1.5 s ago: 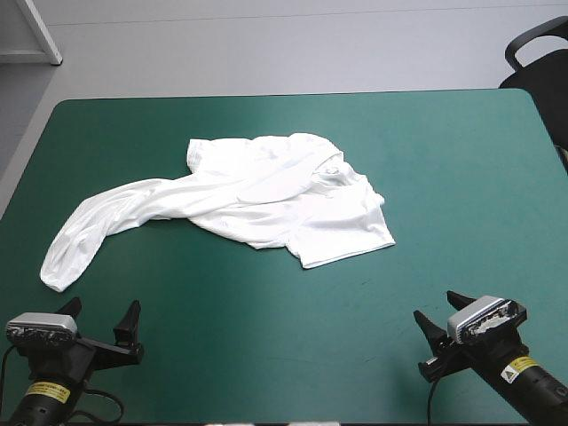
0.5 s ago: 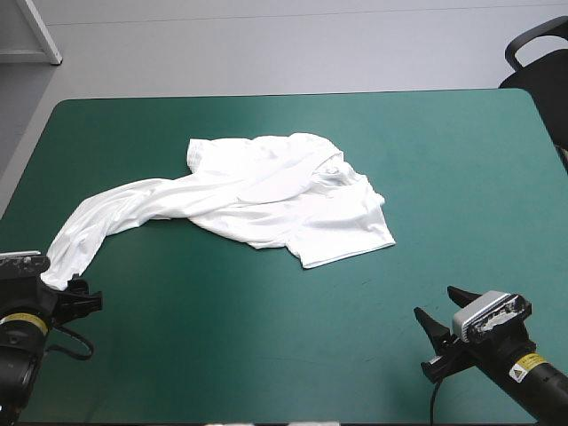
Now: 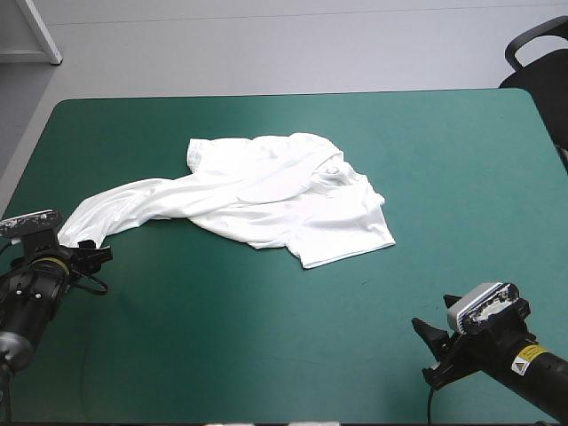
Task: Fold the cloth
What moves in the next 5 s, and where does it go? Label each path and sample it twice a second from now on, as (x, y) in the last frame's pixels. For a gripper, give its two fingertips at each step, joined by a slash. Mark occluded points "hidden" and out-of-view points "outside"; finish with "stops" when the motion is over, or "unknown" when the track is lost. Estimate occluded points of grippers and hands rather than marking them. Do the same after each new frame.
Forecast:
white T-shirt: (250, 200) (250, 200) (250, 200) (251, 200) (251, 200) (251, 200) (251, 198) (231, 179) (218, 166) (272, 204) (253, 235)
left gripper: (46, 251)/(88, 244) (54, 252)/(80, 248) (62, 254)/(73, 253) (67, 256)/(74, 256) (71, 259)/(77, 259) (72, 259)/(78, 259) (61, 228)/(67, 230) outside outside outside (16, 98)/(20, 105)
right gripper: (414, 320)/(446, 296) (401, 289)/(431, 269) (389, 257)/(416, 242) (376, 239)/(399, 226) (366, 227)/(383, 216) (371, 221)/(377, 216) (373, 197)/(377, 194) (393, 104)/(398, 100) (431, 6)/(437, 2) (512, 5)/(518, 4) (417, 45)/(422, 40)

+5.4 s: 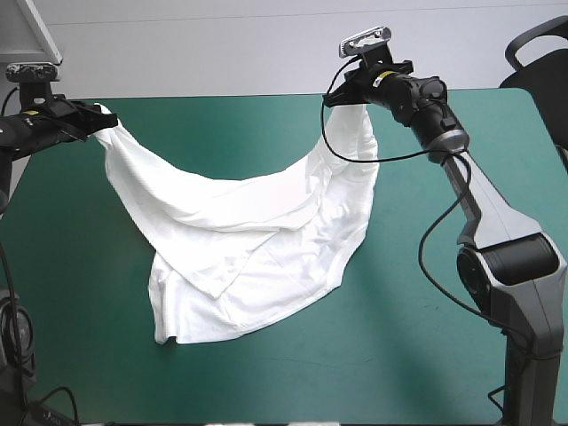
left gripper: (98, 109)/(102, 114) (97, 114)/(113, 120) (96, 119)/(123, 126) (87, 146)/(118, 157) (108, 245)/(139, 254) (131, 289)/(160, 299) (150, 308)/(175, 316) (161, 329)/(183, 307) (166, 319)/(171, 316) stops
right gripper: (347, 86)/(351, 83) (345, 92)/(357, 96) (342, 97)/(363, 110) (353, 127)/(373, 144) (362, 144)/(381, 166) (363, 146)/(383, 168) (363, 144)/(382, 166) (363, 143)/(382, 165) (358, 153)/(375, 171) (359, 162)/(373, 178) (361, 167)/(366, 170)

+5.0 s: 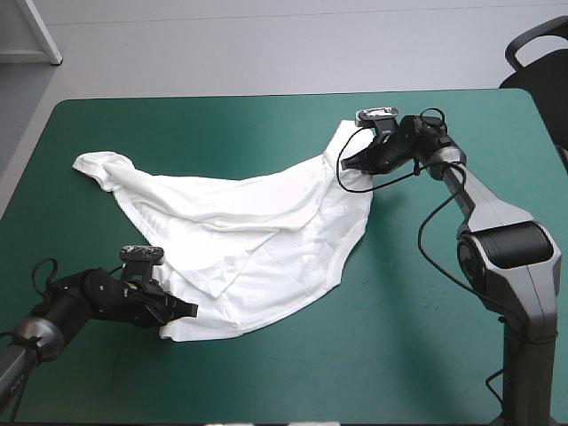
white T-shirt: (248, 234) (263, 160) (205, 100) (253, 111) (282, 154) (286, 189) (281, 204) (279, 209) stops
left gripper: (166, 318)/(171, 315) (129, 163)/(134, 167) (2, 46)/(7, 51) outside (105, 74)/(111, 78) (131, 86)/(137, 89) (174, 108)/(180, 107) (173, 120)/(200, 109) (150, 117)/(180, 106) (127, 129)/(156, 119) (128, 265)/(158, 245)
right gripper: (361, 167)/(366, 170) (373, 78)/(377, 81) outside outside (405, 14)/(410, 11) (387, 39)/(392, 36) (358, 81)/(363, 79) (343, 90)/(363, 99) (351, 83)/(371, 103) (367, 71)/(387, 100) (400, 198)/(421, 225)

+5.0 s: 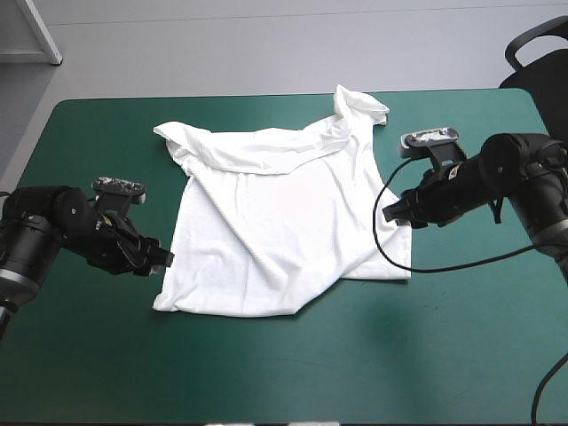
white T-shirt: (279, 209) (279, 209) (279, 209) (279, 209) (279, 208) (279, 204) (280, 196) (283, 178) (286, 159) (280, 145) (264, 120)
left gripper: (128, 264)/(157, 244) (154, 299)/(180, 279) (162, 297)/(174, 289) (166, 296)/(171, 293) (166, 285)/(172, 281) (167, 263)/(172, 260) (159, 227)/(164, 224) (106, 141)/(111, 140) (53, 56)/(59, 55) (18, 0)/(24, 0) outside
right gripper: (400, 197)/(421, 225) (400, 219)/(422, 246) (396, 232)/(414, 255) (392, 248)/(410, 268) (387, 256)/(402, 269) (380, 252)/(389, 260) (375, 239)/(380, 241) outside outside outside outside

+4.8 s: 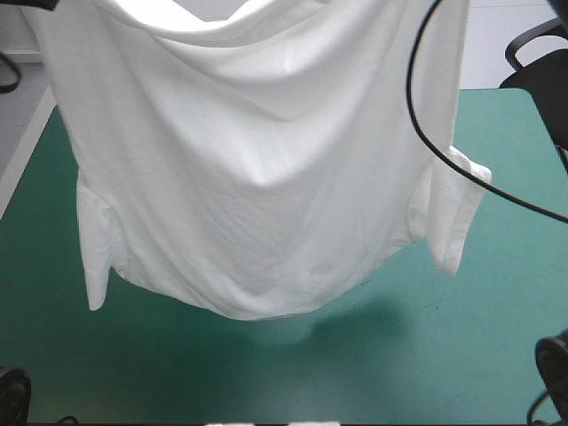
white T-shirt: (262, 142) (268, 72) (282, 82) (291, 130) (288, 164) (289, 211) (289, 238) (289, 248) (289, 253) stops
left gripper: outside outside outside (177, 128)/(182, 125) (159, 202)/(164, 199) (140, 293)/(146, 291) (128, 338)/(133, 335) (126, 337)/(141, 325) (123, 285)/(155, 262) (159, 207)/(180, 184) (162, 208)/(180, 186)
right gripper: outside outside outside (384, 123)/(388, 125) (407, 197)/(412, 199) (429, 282)/(434, 285) (442, 327)/(446, 331) (437, 320)/(446, 335) (435, 286)/(453, 320) (438, 282)/(456, 319) (440, 285)/(458, 321)

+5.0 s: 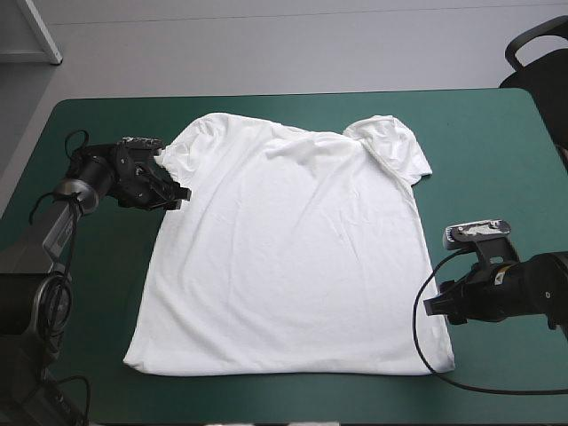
white T-shirt: (289, 253) (289, 253) (289, 253) (289, 253) (289, 252) (289, 251) (293, 235) (286, 168) (287, 128) (282, 102) (280, 109)
left gripper: (162, 208)/(180, 186) (166, 214)/(184, 193) (170, 207)/(175, 203) (170, 207)/(175, 203) (171, 208)/(175, 204) (171, 208)/(176, 205) (164, 170)/(168, 167) (135, 90)/(140, 87) (121, 49)/(126, 47) (126, 29)/(131, 28) (139, 50)/(145, 49)
right gripper: (440, 285)/(458, 321) (441, 277)/(458, 313) (418, 211)/(434, 239) (398, 182)/(409, 205) (399, 183)/(408, 198) (401, 184)/(406, 191) (407, 151)/(411, 154) (416, 79)/(420, 82) (417, 22)/(422, 25) (410, 9)/(415, 11) (404, 41)/(409, 44)

